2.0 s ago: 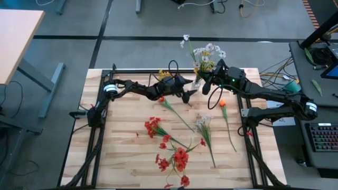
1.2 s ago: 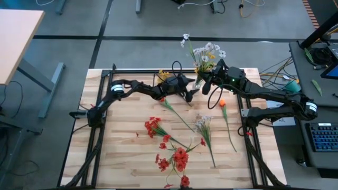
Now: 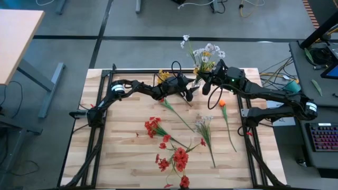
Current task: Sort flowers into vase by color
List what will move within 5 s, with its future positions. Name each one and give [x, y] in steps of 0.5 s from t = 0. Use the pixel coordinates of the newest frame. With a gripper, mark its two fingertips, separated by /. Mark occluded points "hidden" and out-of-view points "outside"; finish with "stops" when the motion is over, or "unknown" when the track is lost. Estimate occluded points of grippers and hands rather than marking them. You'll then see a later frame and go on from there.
white flower bunch with long sprig: [203, 58] [200, 59] [194, 60] [187, 59] [186, 58] [185, 58] [185, 57] [185, 57] [186, 60] [187, 63] [188, 65]
robot's right gripper: [198, 72]/[198, 72] [195, 74]/[195, 74] [196, 75]/[197, 74] [196, 77]/[198, 73] [196, 75]/[196, 75] [196, 75]/[196, 74] [193, 76]/[197, 70] [189, 74]/[192, 69] [193, 75]/[193, 75] [194, 78]/[194, 78] [194, 80]/[194, 80]

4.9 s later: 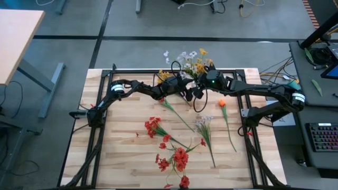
white flower bunch with long sprig: [187, 65] [189, 65] [192, 63] [192, 64] stops
robot's left gripper: [195, 81]/[198, 87] [195, 81]/[198, 87] [195, 81]/[198, 87] [194, 80]/[199, 88] [193, 80]/[198, 89] [184, 89]/[188, 97] [166, 88]/[170, 97] [154, 90]/[160, 99] [154, 88]/[159, 98] [159, 89]/[163, 99] [164, 91]/[167, 101]
robot's right gripper: [194, 79]/[194, 79] [195, 80]/[195, 79] [196, 78]/[200, 74] [200, 79]/[205, 73] [202, 82]/[207, 76] [207, 90]/[212, 85] [216, 106]/[221, 102] [212, 126]/[217, 121] [205, 140]/[214, 133] [204, 141]/[210, 137] [208, 138]/[208, 137]

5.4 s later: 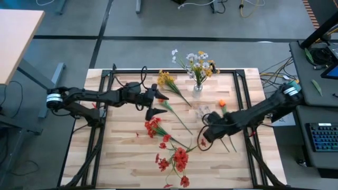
white flower bunch: [209, 125] [200, 102] [212, 88] [217, 77] [216, 77] [212, 80] [209, 79] [209, 78] [209, 77] [209, 72] [208, 65]
robot's left gripper: [169, 100]/[168, 111] [180, 95]/[180, 106] [191, 89]/[193, 99] [191, 86]/[194, 96] [192, 88]/[195, 99] [192, 85]/[196, 96] [195, 84]/[200, 93] [196, 82]/[201, 91] stops
robot's right gripper: [212, 128]/[212, 128] [201, 110]/[201, 110] [205, 93]/[205, 93] [209, 83]/[209, 83] [208, 86]/[208, 86] [204, 89]/[204, 88] [203, 87]/[204, 87] [203, 87]/[204, 87] [205, 84]/[205, 84] [207, 79]/[207, 79] [206, 70]/[206, 70]

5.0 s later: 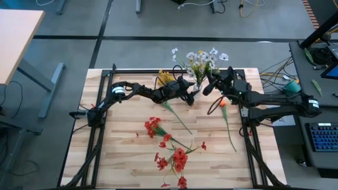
white flower bunch: [208, 65] [206, 65] [204, 65] [201, 67] [201, 66] [200, 66] [200, 68] [200, 69] stops
robot's right gripper: [206, 70]/[206, 70] [204, 69]/[204, 69] [202, 69]/[203, 69] [199, 72]/[199, 72] [198, 75]/[200, 73] [199, 74]/[201, 72] [200, 75]/[200, 75] [200, 78]/[200, 78] stops

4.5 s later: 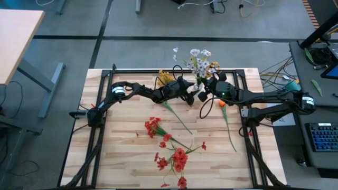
robot's left gripper: [196, 84]/[199, 90] [196, 84]/[199, 90] [196, 84]/[199, 90] [195, 83]/[200, 91] [194, 85]/[198, 94] [186, 88]/[190, 97] [170, 92]/[174, 101] [158, 93]/[162, 102] [151, 95]/[155, 104] [148, 94]/[151, 102] [148, 94]/[152, 102]
robot's right gripper: [202, 79]/[202, 79] [201, 80]/[202, 79] [200, 83]/[205, 78] [201, 86]/[207, 79] [204, 91]/[210, 85] [204, 102]/[209, 97] [203, 111]/[206, 106] [195, 118]/[198, 112] [182, 115]/[185, 109] [173, 113]/[177, 106] [172, 112]/[175, 108]

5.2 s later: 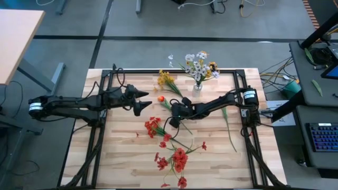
red-orange tulip: [173, 112] [172, 110] [171, 114] [170, 119] [168, 126] [170, 136] [171, 141] [169, 144] [168, 146] stops
red poppy branch: [176, 160] [176, 160] [175, 160] [173, 160] [169, 159] [166, 158] [166, 160] [166, 161] stops
robot's right gripper: [172, 112]/[174, 109] [173, 110]/[173, 109] [173, 109]/[173, 109] [177, 116]/[177, 116] [167, 126]/[167, 126] [171, 138]/[171, 138] [170, 141]/[170, 141] [167, 144]/[167, 143] [165, 147]/[163, 139] [171, 142]/[171, 133] [189, 134]/[192, 129]

